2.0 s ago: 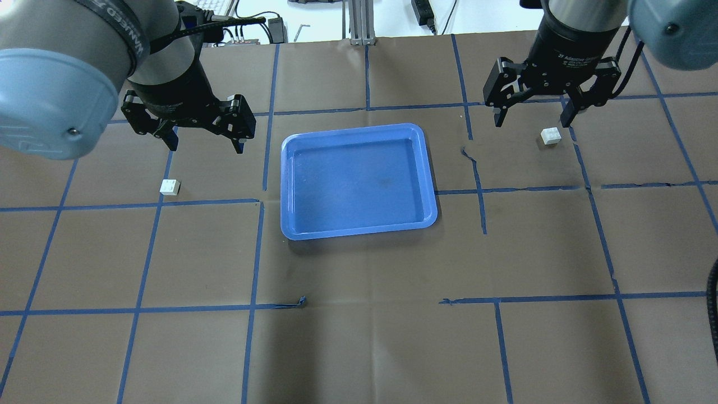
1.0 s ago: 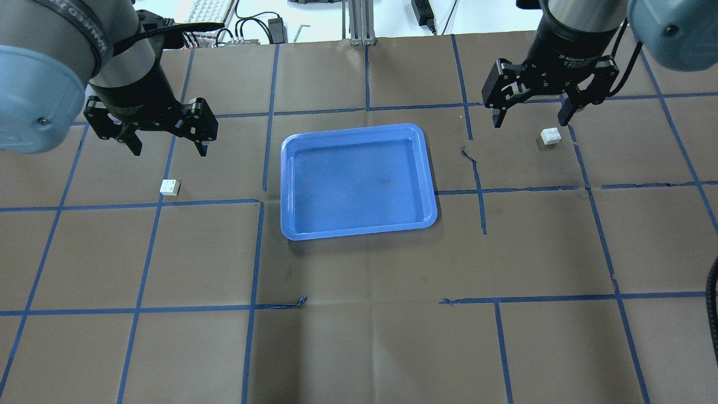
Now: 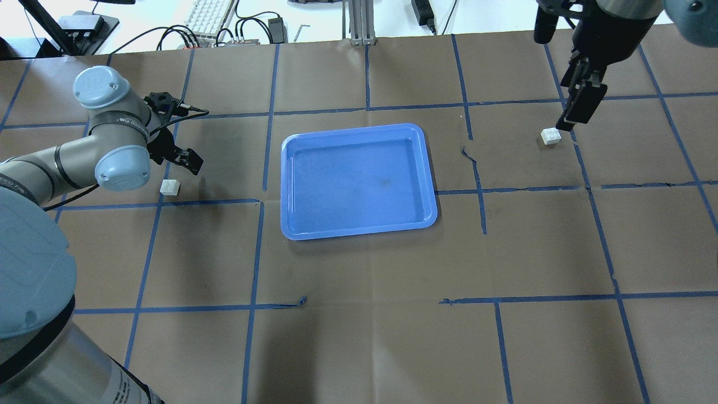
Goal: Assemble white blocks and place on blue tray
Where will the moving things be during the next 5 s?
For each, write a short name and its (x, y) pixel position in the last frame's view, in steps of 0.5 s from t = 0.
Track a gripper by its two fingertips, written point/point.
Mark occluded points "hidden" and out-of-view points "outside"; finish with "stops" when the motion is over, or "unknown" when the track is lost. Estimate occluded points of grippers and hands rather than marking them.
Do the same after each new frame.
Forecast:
small white block: (169, 187) (170, 186) (170, 183) (171, 180) hidden hidden hidden hidden (352, 193) stops
small white block: (550, 136) (550, 136) (550, 136) (550, 136) (550, 136) (550, 136) (550, 136) (550, 136) (554, 132) (558, 119) (531, 116)
robot's left gripper: (161, 158)/(195, 167) (159, 173)/(190, 181) (159, 185)/(182, 190) (170, 176)/(183, 180) (269, 157)/(278, 167) (336, 176)/(340, 189) (346, 181)/(349, 194) (346, 178)/(350, 198) (329, 147)/(338, 182) (250, 136)/(276, 178) (186, 151)/(236, 175)
robot's right gripper: (560, 127)/(567, 88) (602, 83)/(586, 44) (602, 72)/(587, 37) (582, 97)/(569, 64) (565, 136)/(552, 103) (556, 147)/(544, 115) (556, 150)/(544, 119) (553, 148)/(544, 124) (552, 141)/(548, 129) (562, 123)/(558, 111) (551, 112)/(547, 98)

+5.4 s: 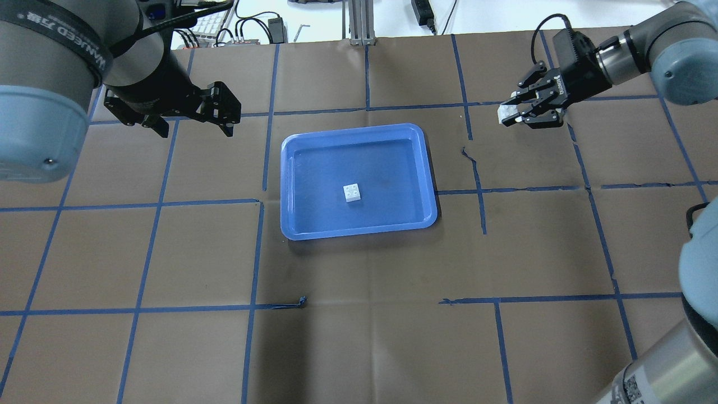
small white block: (507, 113) (457, 134) (407, 155) (371, 173) (368, 184) (361, 192) stops
robot's right gripper: (503, 122)/(501, 108) (426, 145)/(427, 131) (372, 166)/(374, 153) (366, 181)/(368, 167) (363, 194)/(365, 180) (358, 199)/(359, 185) stops

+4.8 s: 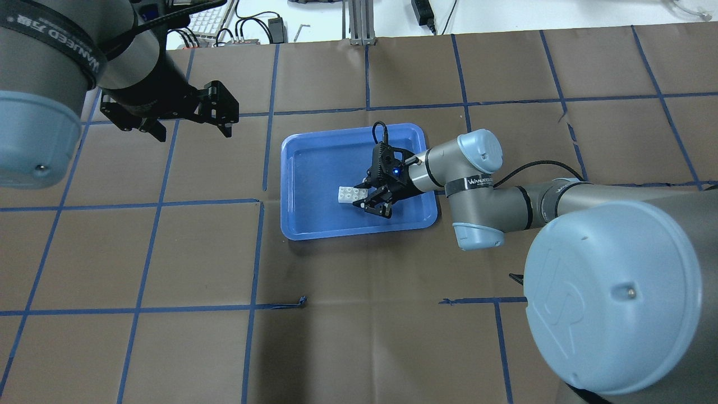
robot's right gripper: (357, 204)/(358, 190) (356, 203)/(357, 189) (356, 204)/(357, 188) (356, 206)/(358, 186) (356, 202)/(357, 182) (355, 198)/(357, 178) (355, 195)/(357, 174) (362, 169)/(374, 136) (401, 136)/(422, 106) (466, 125)/(500, 100) (511, 120)/(568, 110)

